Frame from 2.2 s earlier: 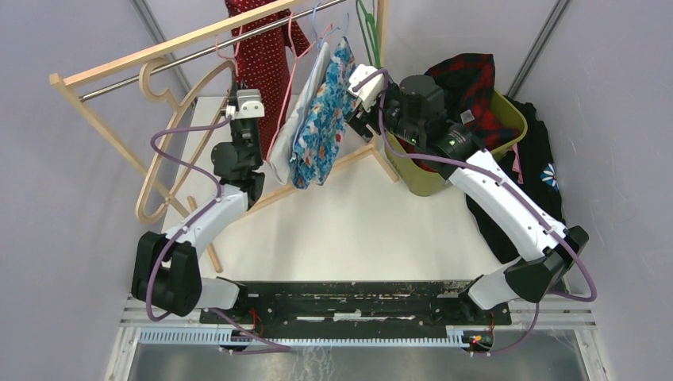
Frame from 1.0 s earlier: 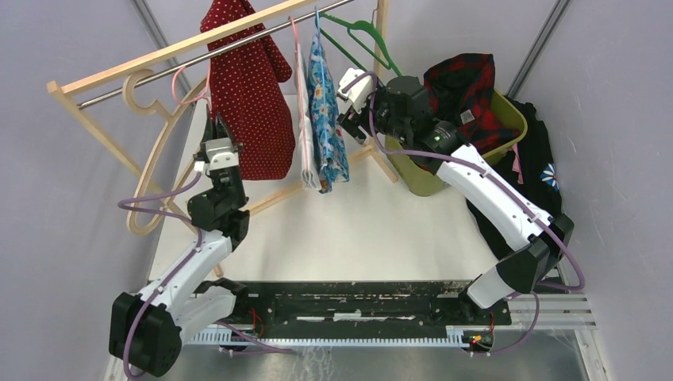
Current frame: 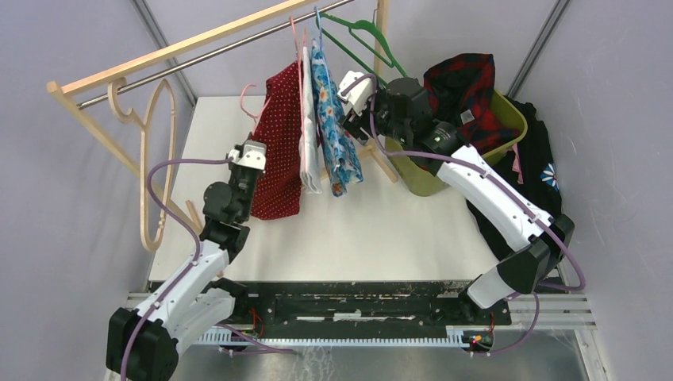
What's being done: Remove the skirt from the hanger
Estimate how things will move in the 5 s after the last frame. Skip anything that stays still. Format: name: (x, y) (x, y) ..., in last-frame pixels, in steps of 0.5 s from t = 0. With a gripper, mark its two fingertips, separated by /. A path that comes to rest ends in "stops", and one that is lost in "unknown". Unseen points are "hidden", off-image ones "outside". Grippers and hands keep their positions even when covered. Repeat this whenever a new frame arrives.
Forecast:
red polka-dot skirt: (278, 145) (266, 151) (250, 149) (250, 149) (250, 149) (250, 146) (253, 145) (257, 145) (257, 162) (259, 193) (267, 209)
pink wire hanger: (263, 121) (246, 129) (219, 135) (223, 130) (226, 125) (228, 121) (232, 118) (238, 116) (245, 128) (269, 157) (290, 182)
robot's left gripper: (256, 132)/(256, 132) (242, 147)/(242, 147) (211, 152)/(211, 152) (223, 145)/(223, 145) (221, 141)/(221, 141) (221, 135)/(221, 135) (225, 133)/(225, 133) (230, 130)/(230, 130) (232, 141)/(232, 141) (263, 172)/(263, 172) (284, 193)/(284, 193)
robot's right gripper: (346, 122)/(361, 99) (359, 111)/(360, 109) (350, 104)/(354, 99) (348, 155)/(348, 155) (337, 187)/(337, 187) (324, 184)/(324, 184) (322, 174)/(322, 174) (317, 157)/(317, 157) (339, 158)/(339, 157) (363, 155)/(366, 153) (383, 128)/(387, 125)

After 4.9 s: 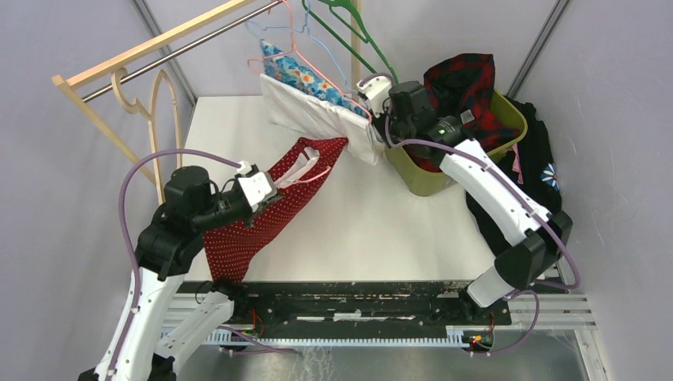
red polka-dot skirt: (265, 208) (284, 216) (315, 205) (332, 169) (330, 191) (328, 177) (328, 183) (337, 176) (338, 181) (343, 179) (348, 185)
pink wire hanger: (289, 181) (300, 185) (317, 151) (338, 135) (337, 136) (336, 135) (336, 130) (342, 127) (344, 129) stops
robot's left gripper: (284, 194)/(284, 194) (292, 195)/(292, 195) (307, 160)/(307, 160) (328, 146)/(328, 146) (329, 145)/(329, 145) (328, 145)/(328, 145) (327, 141)/(327, 141) (330, 116)/(335, 130) (339, 115)/(342, 127) (342, 121)/(344, 130) (322, 144)/(323, 147)
robot's right gripper: (379, 132)/(383, 129) (413, 89)/(420, 86) (404, 85)/(411, 81) (378, 125)/(385, 117) (377, 152)/(386, 138) (369, 147)/(373, 140) (373, 153)/(373, 153) (375, 151)/(375, 151) (376, 152)/(376, 152) (383, 153)/(383, 153) (383, 155)/(383, 155)

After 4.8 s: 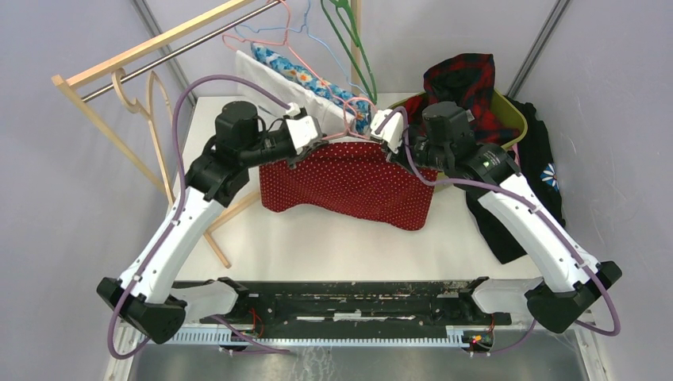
red polka-dot skirt: (349, 182) (345, 190) (350, 173) (349, 184) (346, 188) (336, 182) (329, 174) (323, 179) stops
pink wire hanger: (347, 133) (345, 129) (350, 127) (353, 127) (353, 124) (347, 117) (340, 117) (339, 118) stops
robot's left gripper: (326, 137)/(327, 140) (330, 123)/(333, 133) (350, 122)/(352, 130) (361, 131)/(361, 131) (359, 127)/(359, 127) (352, 128)/(352, 128) (345, 124)/(345, 124) (344, 123)/(344, 123) stops
robot's right gripper: (386, 152)/(386, 152) (384, 152)/(384, 152) (386, 150)/(386, 150) (386, 154)/(386, 154) (386, 149)/(386, 149) (383, 127)/(393, 114) (386, 117)/(401, 103) (360, 111)/(372, 103) (355, 117)/(370, 111) (347, 134)/(367, 126) (343, 126)/(361, 120)

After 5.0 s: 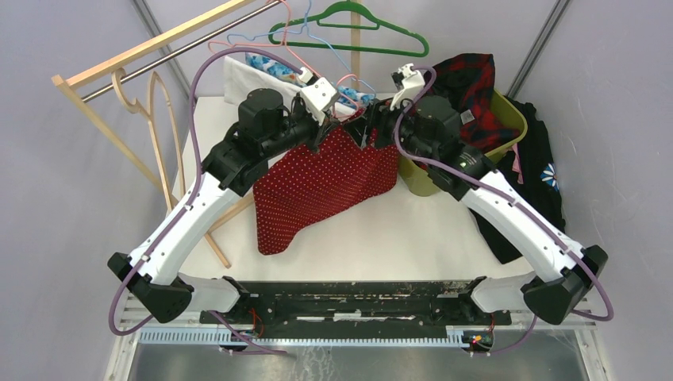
red polka-dot skirt: (322, 179) (320, 179) (324, 177) (334, 173) (345, 169) (330, 176) (328, 186) (419, 115) (486, 91) (447, 122) (446, 125)
pink wire hanger: (334, 118) (334, 118) (336, 118) (339, 118) (342, 118) (339, 105) (347, 85) (329, 98) (312, 133) (305, 144) (286, 161)
robot's left gripper: (340, 121)/(340, 121) (340, 121)/(340, 121) (341, 121)/(341, 121) (337, 122)/(337, 122) (338, 124)/(338, 124) (327, 118)/(327, 118) (353, 70)/(353, 70) (325, 94)/(325, 94) (315, 123)/(315, 123) (309, 136)/(309, 136) (304, 134)/(304, 134)
robot's right gripper: (344, 125)/(363, 119) (341, 120)/(359, 116) (352, 118)/(369, 118) (367, 122)/(367, 122) (417, 100)/(417, 100) (403, 108)/(403, 108) (348, 138)/(348, 138) (467, 9)/(467, 9) outside (444, 102)/(444, 102) (441, 141)/(448, 143)

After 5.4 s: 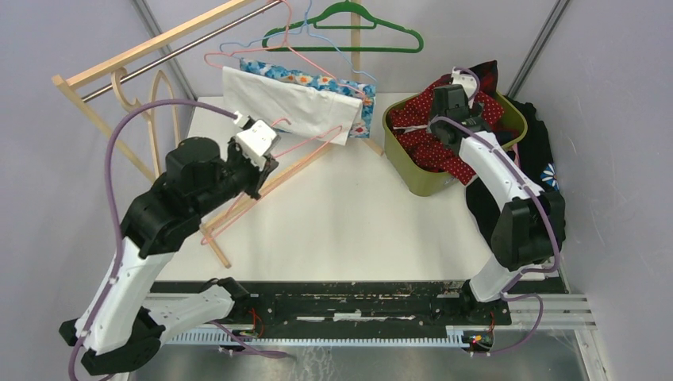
pink wire hanger: (271, 174) (248, 170) (245, 154) (241, 144) (229, 138) (232, 119) (226, 108) (216, 106) (205, 112) (195, 119) (189, 126)
robot's left gripper: (278, 162)/(278, 162) (252, 147)/(252, 147) (247, 128)/(247, 128) (247, 124)/(247, 124) (225, 126)/(225, 126) (233, 99)/(233, 99) (215, 84)/(215, 84) (211, 78)/(211, 78) (194, 82)/(194, 82) (180, 95)/(180, 95) (170, 107)/(170, 107)
robot's right gripper: (441, 126)/(466, 131) (447, 78)/(474, 86) (443, 124)/(469, 132) (437, 120)/(465, 131) (438, 97)/(468, 107) (436, 95)/(465, 103) (433, 95)/(462, 102) (429, 98)/(458, 104) (427, 99)/(455, 105) (426, 105)/(454, 111) (429, 110)/(457, 116)

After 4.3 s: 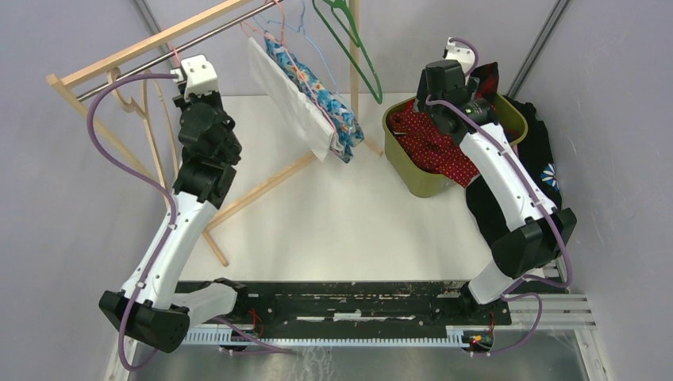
pink wire hanger: (198, 116) (191, 123) (185, 130) (191, 121) (183, 126) (174, 131) (189, 131) (195, 131) (192, 126) (189, 121) (189, 118)
robot's left gripper: (189, 89)/(189, 89) (172, 104)/(172, 104) (151, 122)/(192, 109) (158, 114)/(206, 112) (226, 84)/(266, 100) (280, 70)/(311, 85) (274, 70)/(304, 75) (283, 58)/(283, 58) (289, 52)/(289, 52) (284, 52)/(284, 52) (280, 46)/(280, 46)
robot's right gripper: (427, 101)/(454, 107) (427, 109)/(455, 115) (430, 115)/(458, 121) (430, 115)/(459, 121) (432, 116)/(461, 121) (434, 117)/(463, 122) (437, 119)/(467, 123) (437, 121)/(467, 126) (438, 123)/(468, 127) stops

